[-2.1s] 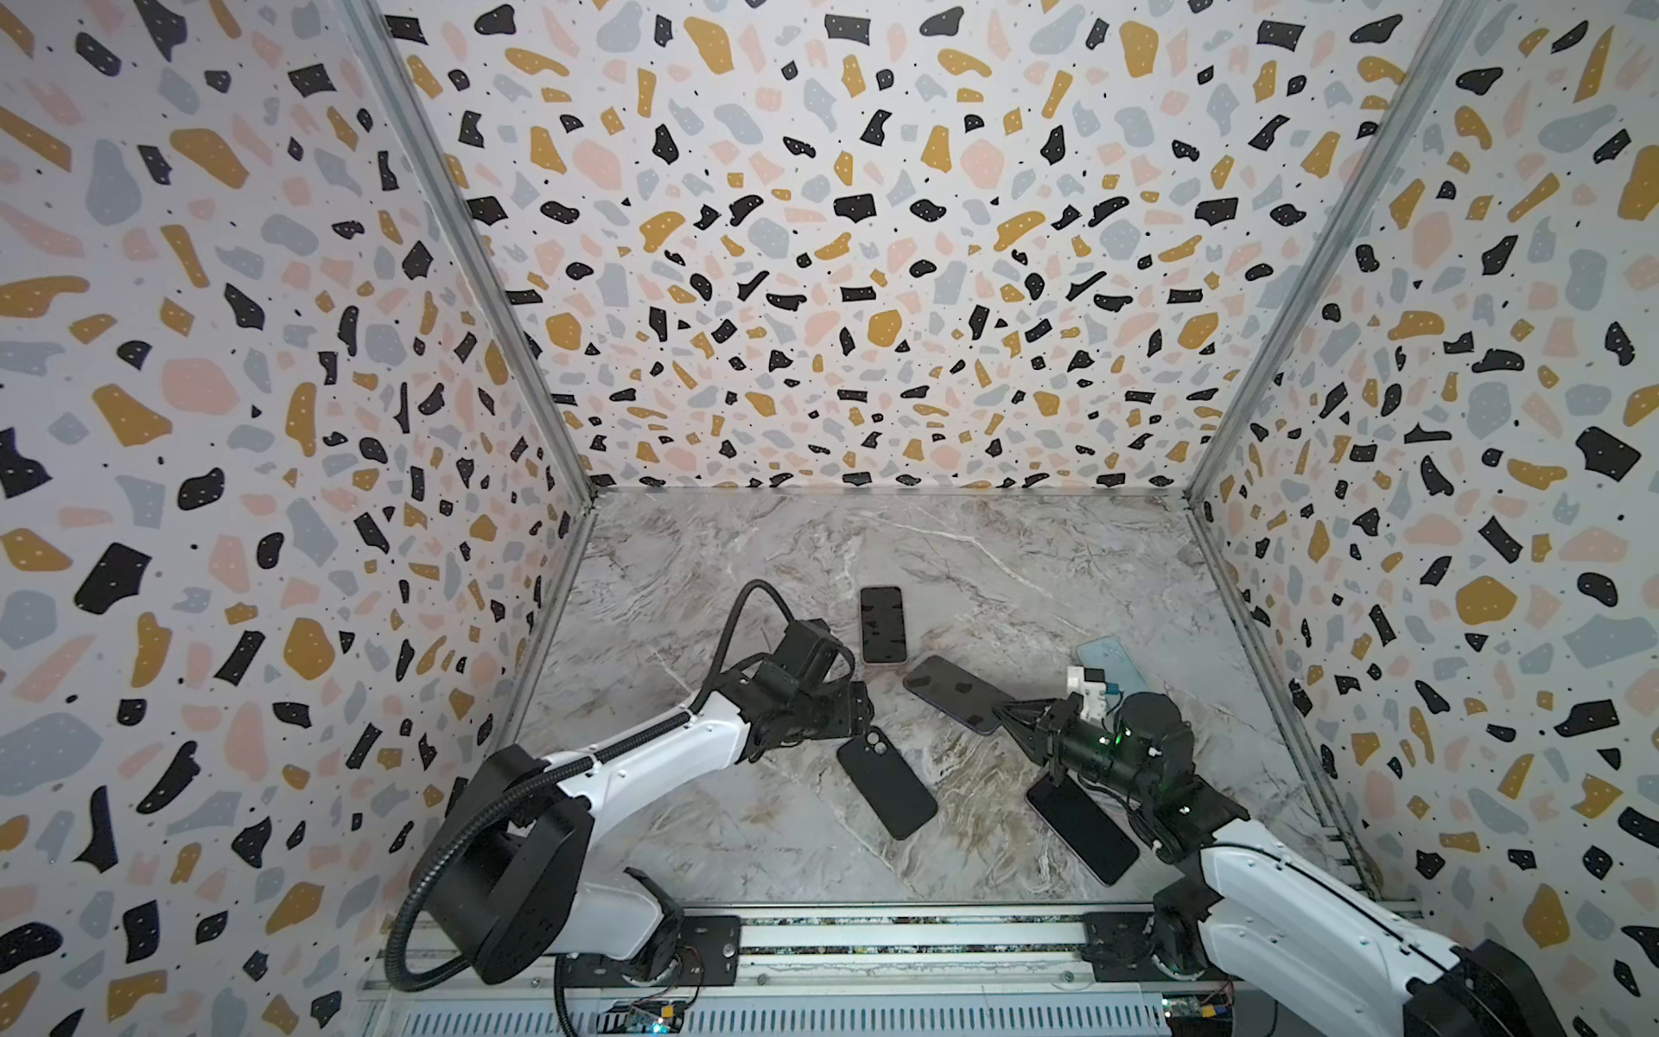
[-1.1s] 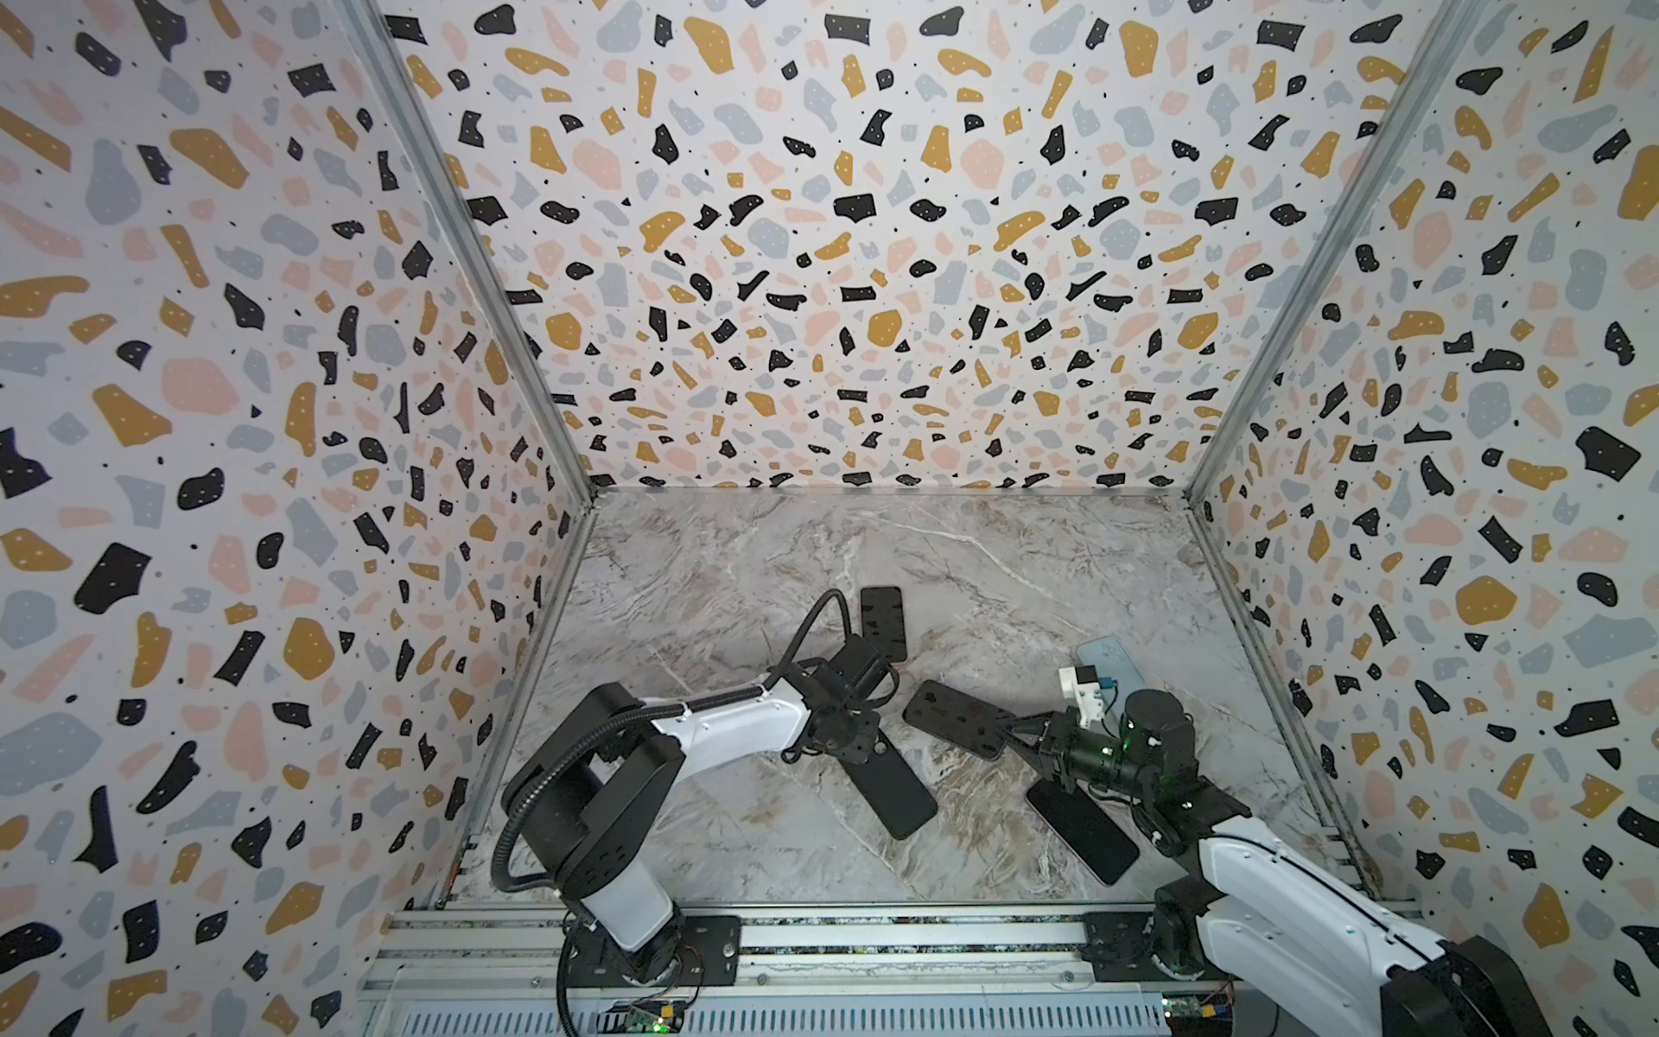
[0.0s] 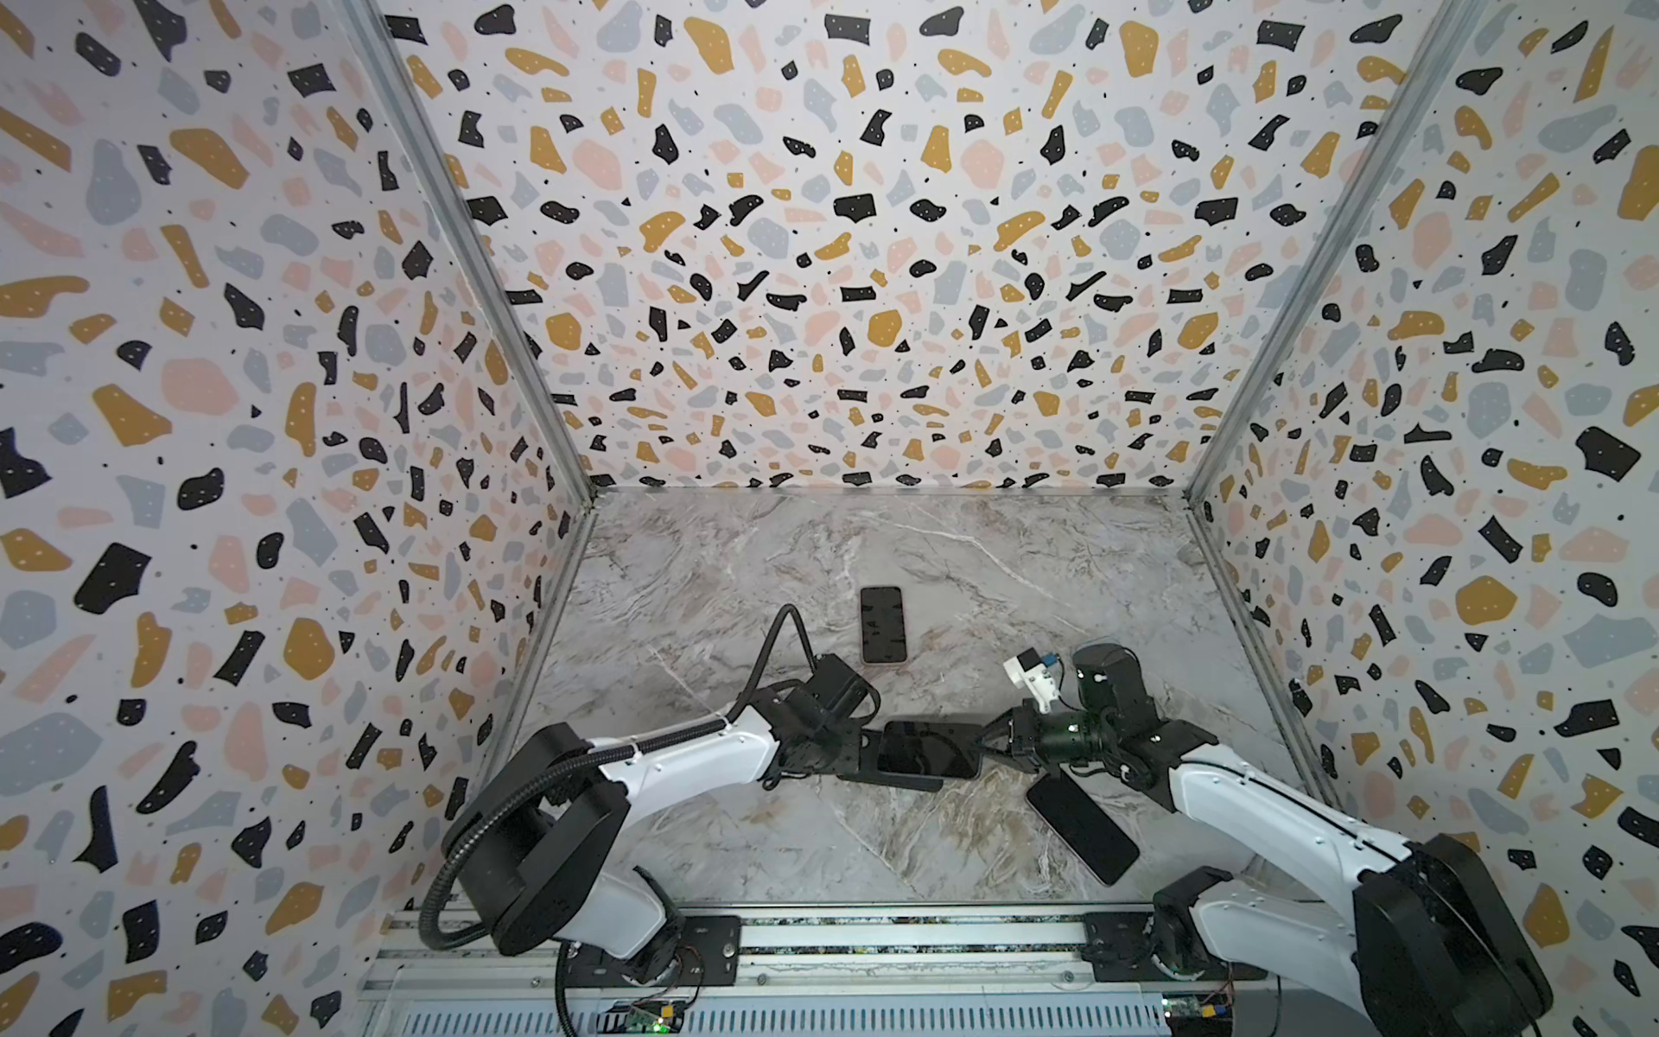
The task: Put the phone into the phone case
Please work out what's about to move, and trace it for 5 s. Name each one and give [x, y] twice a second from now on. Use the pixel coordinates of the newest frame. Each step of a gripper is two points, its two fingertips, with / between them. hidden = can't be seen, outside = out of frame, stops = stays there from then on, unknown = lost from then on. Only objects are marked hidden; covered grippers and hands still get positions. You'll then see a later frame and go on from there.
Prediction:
black phone: [931, 749] [910, 773] [910, 752] [912, 754] [915, 752] [911, 754] [899, 756] stops
robot's right gripper: [966, 742]/[968, 744] [945, 760]/[948, 762] [945, 742]/[947, 744] [947, 747]/[949, 750] [951, 743]/[953, 746] [951, 747]/[952, 749] [937, 754]/[939, 756] [934, 756]/[936, 758] stops

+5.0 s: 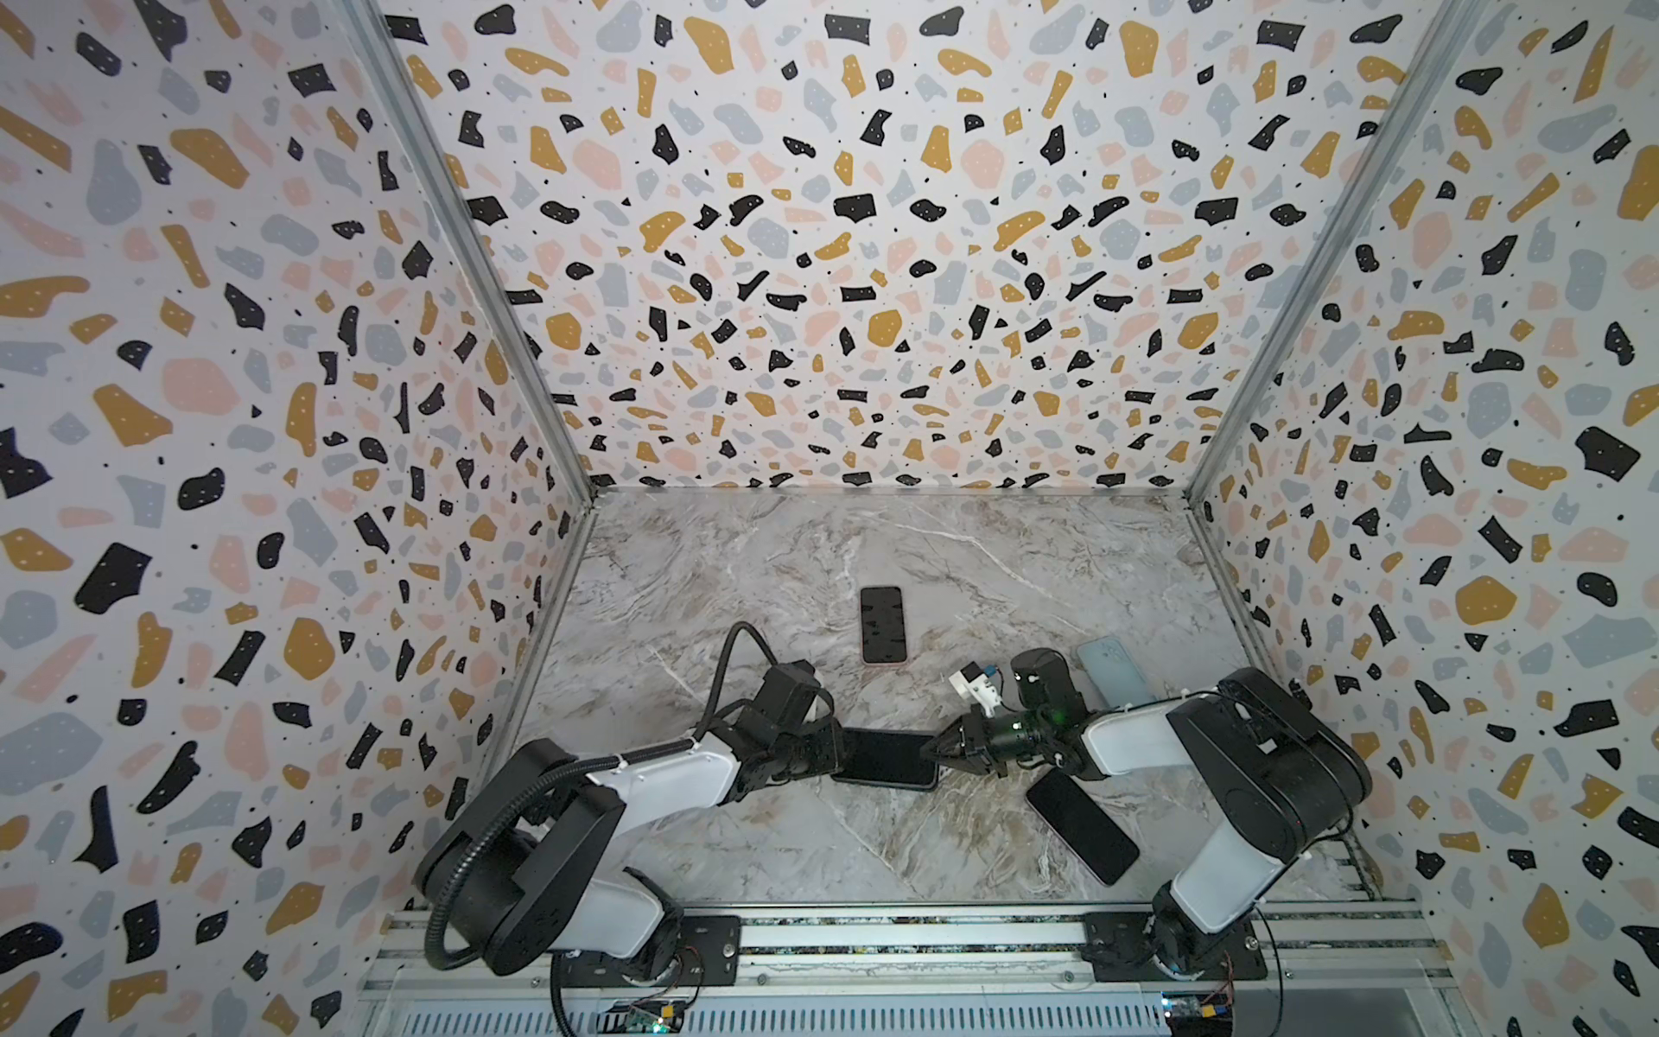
robot's left gripper: [835, 749]/[854, 745] [834, 746]/[853, 742] [832, 740]/[850, 736] [830, 736]/[847, 732] [832, 738]/[849, 735] [841, 749]/[858, 746] [831, 755]/[854, 752] [834, 795]/[868, 791] [837, 794]/[869, 789] [812, 775]/[843, 769] [826, 768]/[853, 764]
robot's right gripper: [923, 757]/[925, 759] [919, 759]/[921, 761] [913, 763]/[916, 766] [908, 763]/[911, 766] [906, 771]/[914, 778] [915, 772]/[931, 783] [929, 763]/[950, 772] [922, 751]/[950, 749] [922, 764]/[947, 760] [950, 792]/[974, 795] [932, 809]/[951, 811]

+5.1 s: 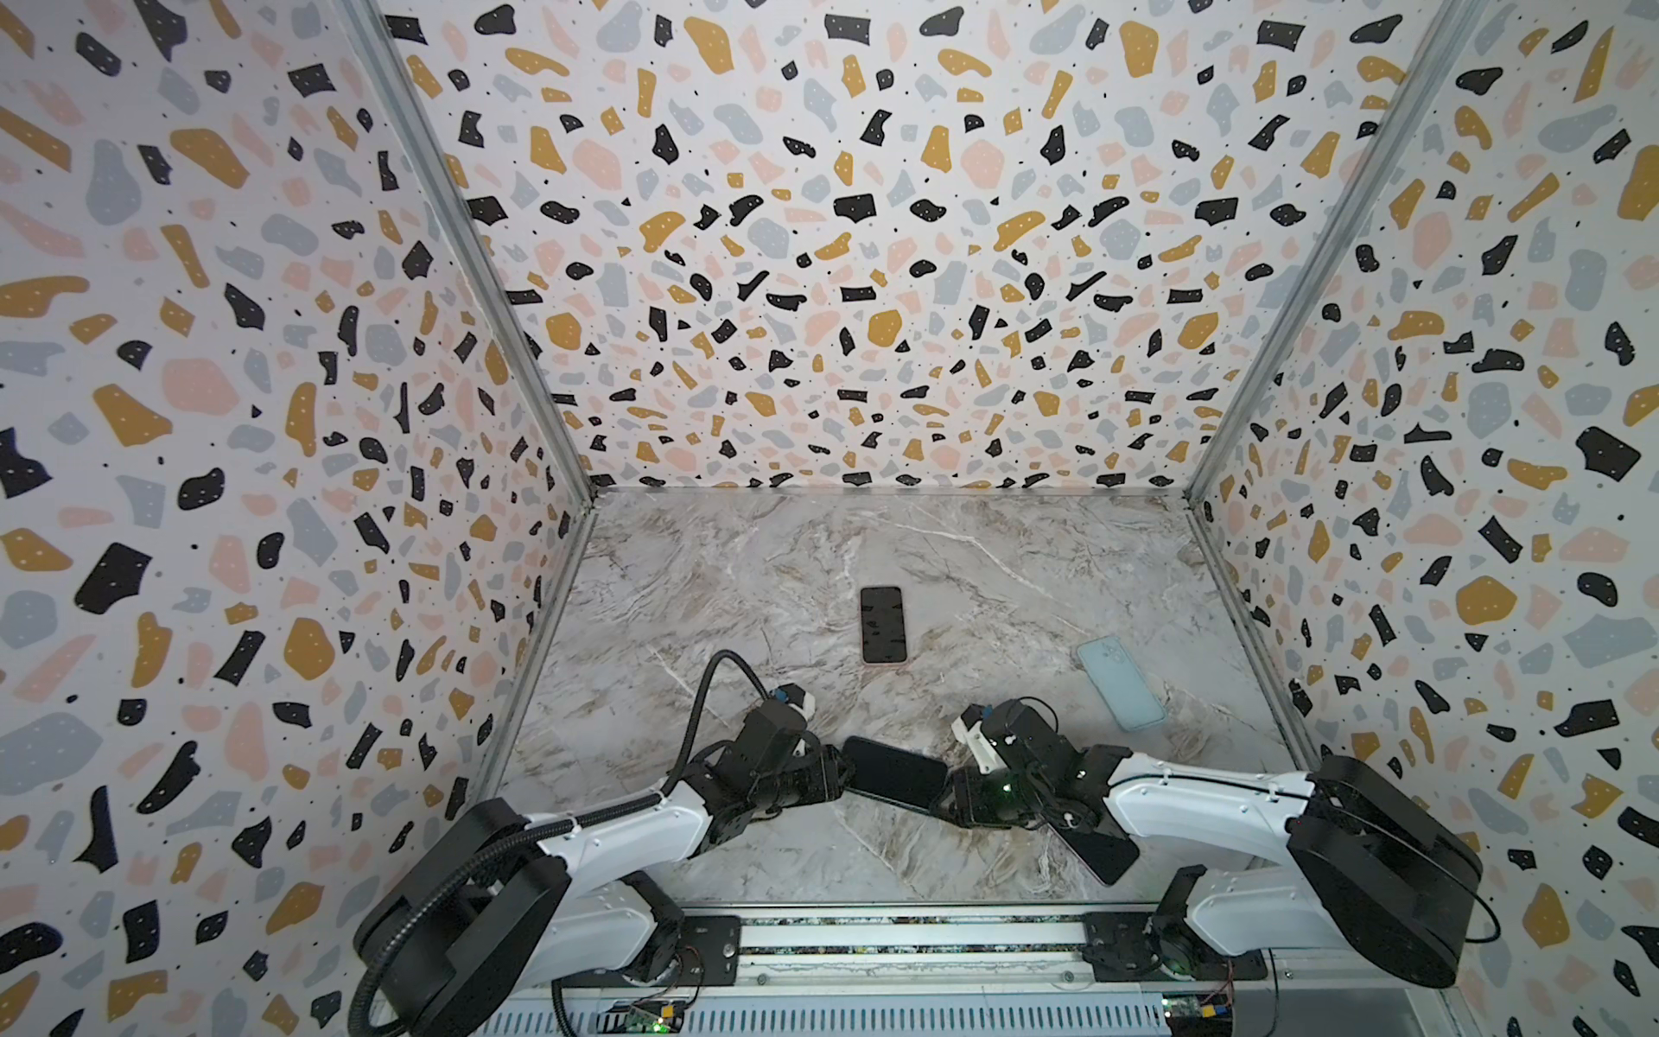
robot's left gripper: [827, 769]/[853, 765] [834, 774]/[854, 771] [833, 767]/[849, 765] [829, 777]/[859, 776] [834, 807]/[870, 806] [859, 790]/[886, 791] [877, 777]/[889, 778] [873, 787]/[888, 786] [882, 814]/[895, 811] stops
robot's right gripper: [931, 810]/[949, 811] [927, 810]/[936, 811] [923, 813]/[928, 813] [925, 793]/[943, 794] [916, 758]/[943, 752] [912, 784]/[932, 777] [915, 811]/[933, 805] [917, 796]/[937, 793] [923, 807]/[944, 807] stops

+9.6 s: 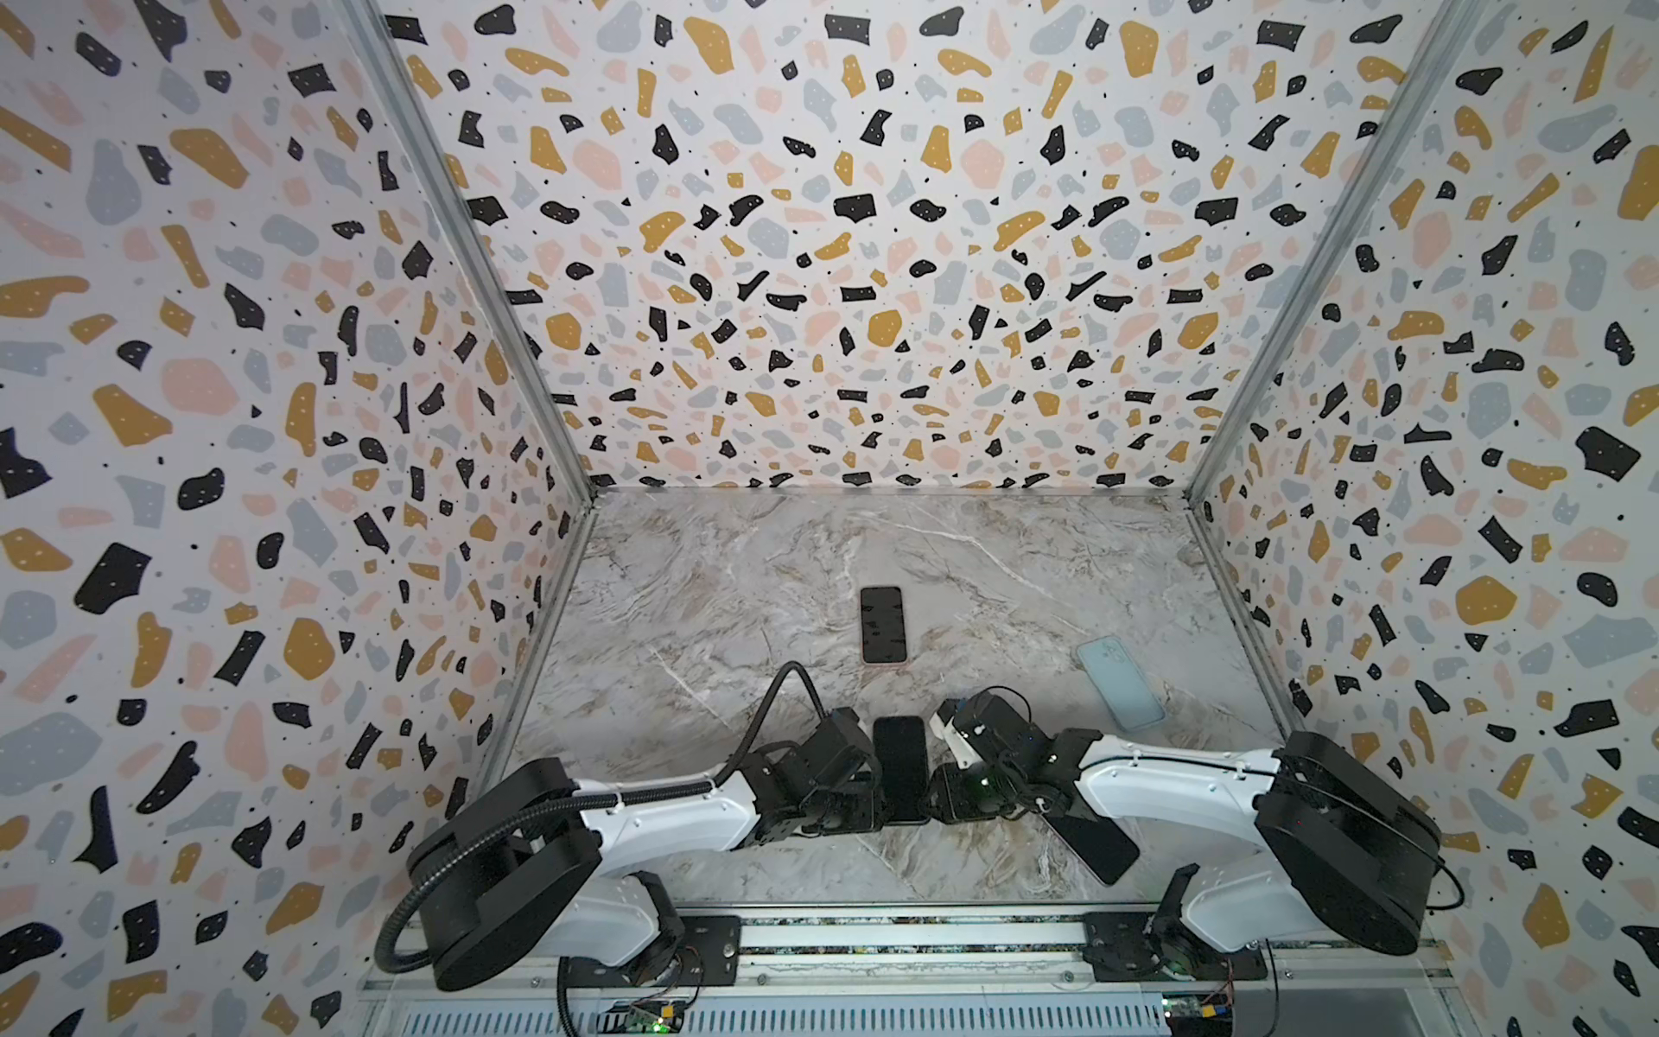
robot's left gripper: [869, 809]/[893, 807] [876, 806]/[899, 804] [876, 806]/[899, 804] [876, 806]/[899, 804] [870, 770]/[901, 768] [872, 762]/[918, 765] [871, 765]/[923, 769] [877, 758]/[942, 765] [875, 769]/[939, 775] stops
robot's right gripper: [920, 807]/[936, 806] [919, 811]/[929, 811] [923, 810]/[928, 810] [926, 809]/[928, 809] [920, 771]/[950, 767] [961, 723]/[996, 714] [982, 709]/[1026, 697] [992, 711]/[1048, 692] stops

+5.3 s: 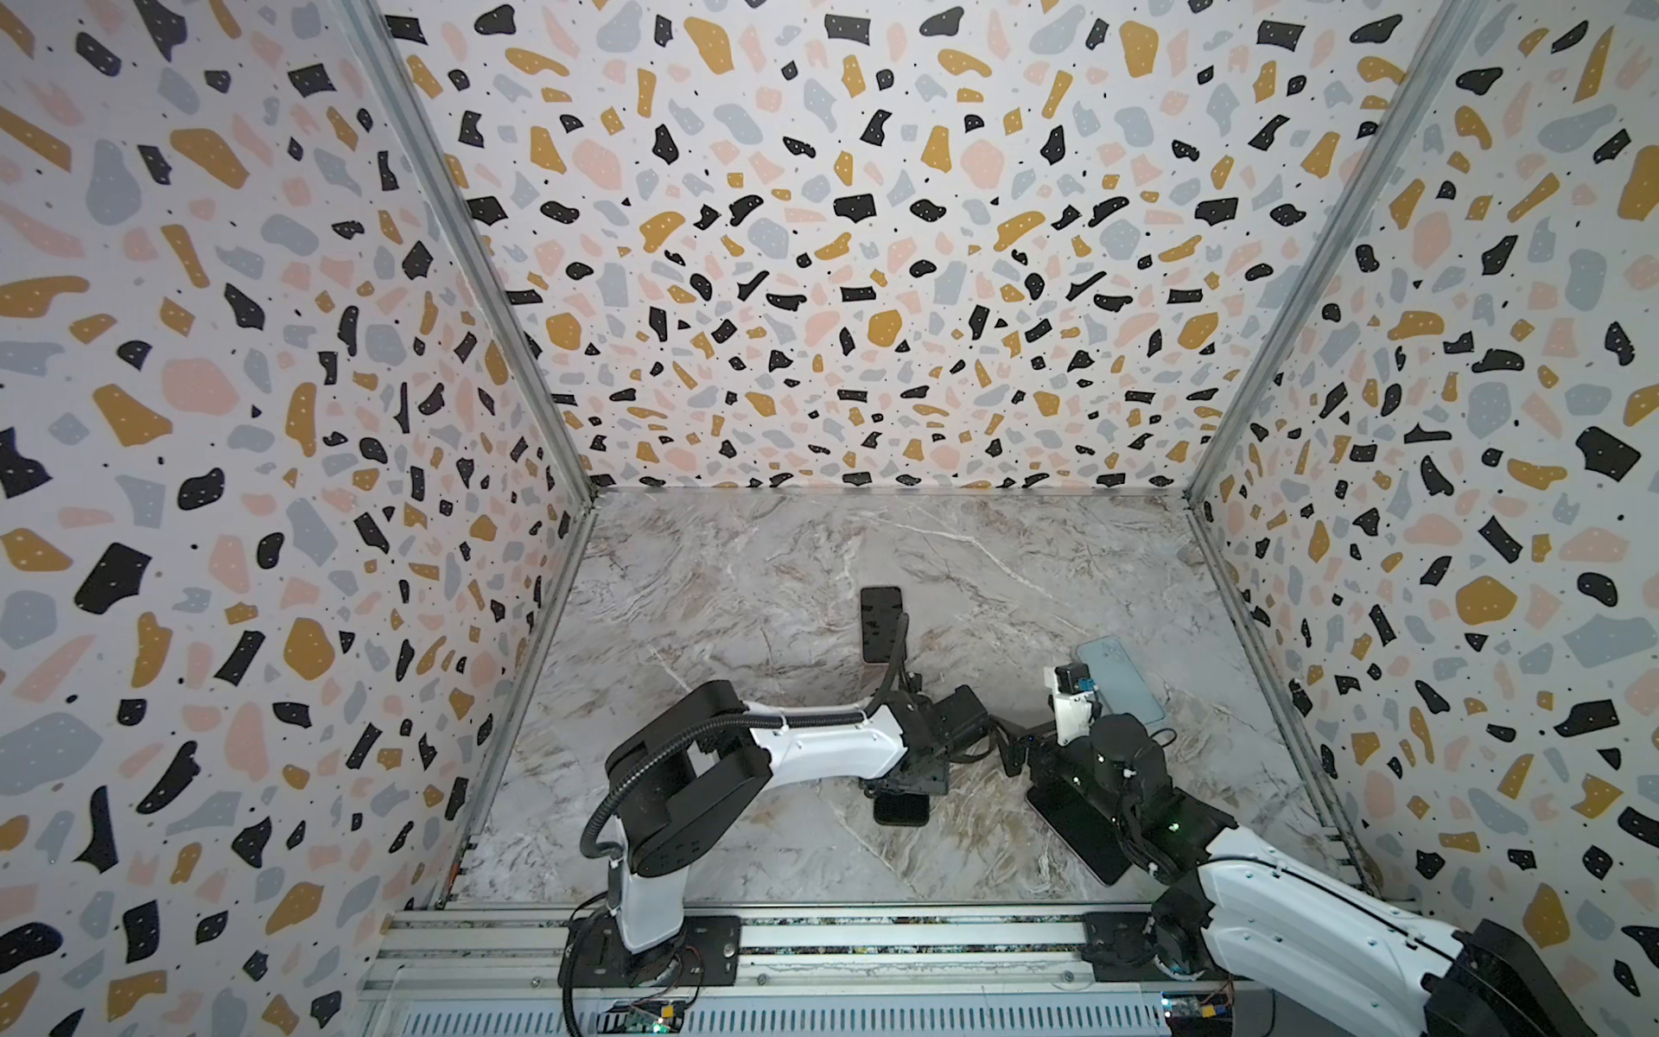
black phone: [900, 770] [881, 757] [840, 684] [827, 635] stops
black phone case: [900, 770] [881, 757] [840, 684] [827, 635] stops
robot's left gripper: [881, 768]/[927, 770] [862, 751]/[907, 754] [819, 675]/[863, 676] [807, 627]/[848, 629] [806, 624]/[845, 628] [808, 622]/[848, 623] [806, 621]/[847, 622] [802, 618]/[846, 619] [795, 622]/[844, 621] [826, 688]/[879, 690] [834, 710]/[888, 714]
robot's right gripper: [993, 717]/[1049, 699] [993, 720]/[1048, 705] [989, 713]/[1045, 698] [982, 708]/[1038, 688] [979, 704]/[1033, 686] [976, 707]/[1029, 691] [979, 703]/[1030, 689] [979, 703]/[1030, 689] [987, 698]/[1039, 687] [1045, 682]/[1094, 688] [1099, 674]/[1131, 681]

